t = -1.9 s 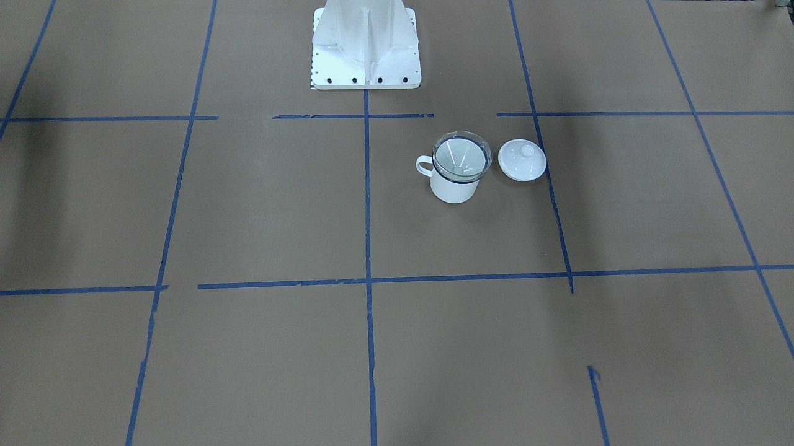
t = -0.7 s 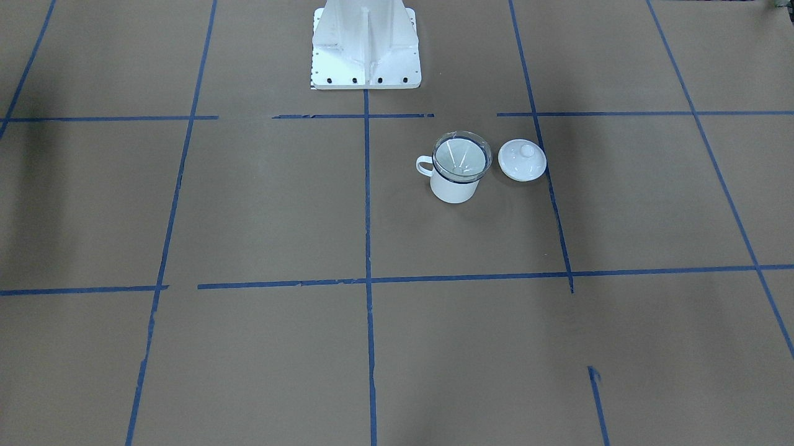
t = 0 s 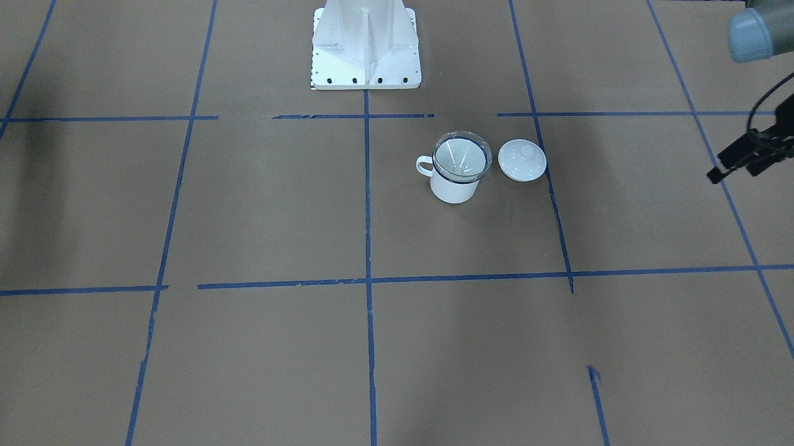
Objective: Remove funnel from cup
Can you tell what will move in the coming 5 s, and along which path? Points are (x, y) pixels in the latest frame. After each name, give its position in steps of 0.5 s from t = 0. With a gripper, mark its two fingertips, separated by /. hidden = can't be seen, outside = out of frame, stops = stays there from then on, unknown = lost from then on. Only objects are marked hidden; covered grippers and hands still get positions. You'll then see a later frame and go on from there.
clear funnel: (462, 156) (462, 156) (462, 156) (462, 156) (462, 156) (462, 156) (470, 147) (487, 189) (502, 260) (513, 301) (517, 304)
robot's left gripper: (749, 174)/(712, 180) (589, 179)/(558, 200) (493, 163)/(465, 190) (464, 158)/(439, 186) (461, 165)/(439, 189) (453, 173)/(444, 182) (452, 162)/(451, 163) (467, 178)/(466, 179) (480, 272)/(479, 273) (510, 310)/(509, 310) (517, 313)/(516, 313)

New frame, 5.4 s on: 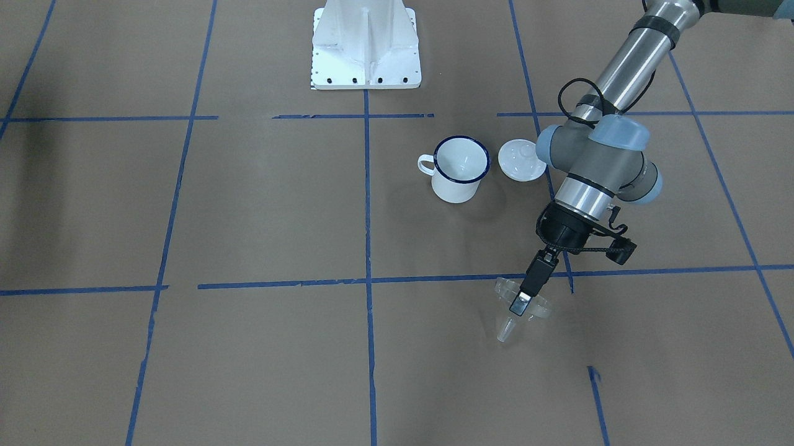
white lid: (522, 160) (522, 160) (522, 160) (522, 160) (522, 160) (522, 160) (526, 156) (540, 144) (553, 133) (513, 144) (473, 155)
robot's left gripper: (516, 309)/(514, 313) (523, 283)/(509, 299) (550, 233)/(524, 253) (560, 162)/(532, 182) (537, 135)/(513, 156) (537, 138)/(514, 157) (532, 146)/(519, 158) (534, 144)/(525, 153) (560, 118)/(550, 127) (509, 130)/(498, 140) (481, 141)/(469, 151)

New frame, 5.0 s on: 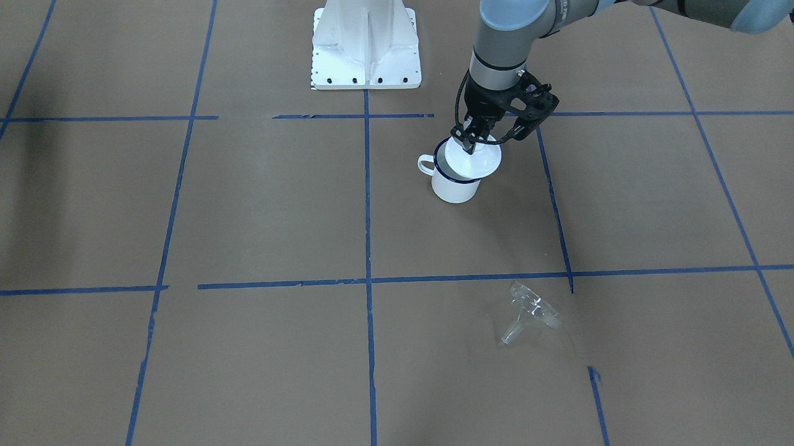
robot's left gripper: (481, 141)/(469, 151) (471, 137)/(460, 147) (470, 138)/(458, 148) (470, 139)/(458, 149) (470, 141)/(458, 150) (472, 140)/(457, 153) (485, 133)/(453, 157) (591, 156)/(545, 167) (783, 165)/(727, 165) outside outside

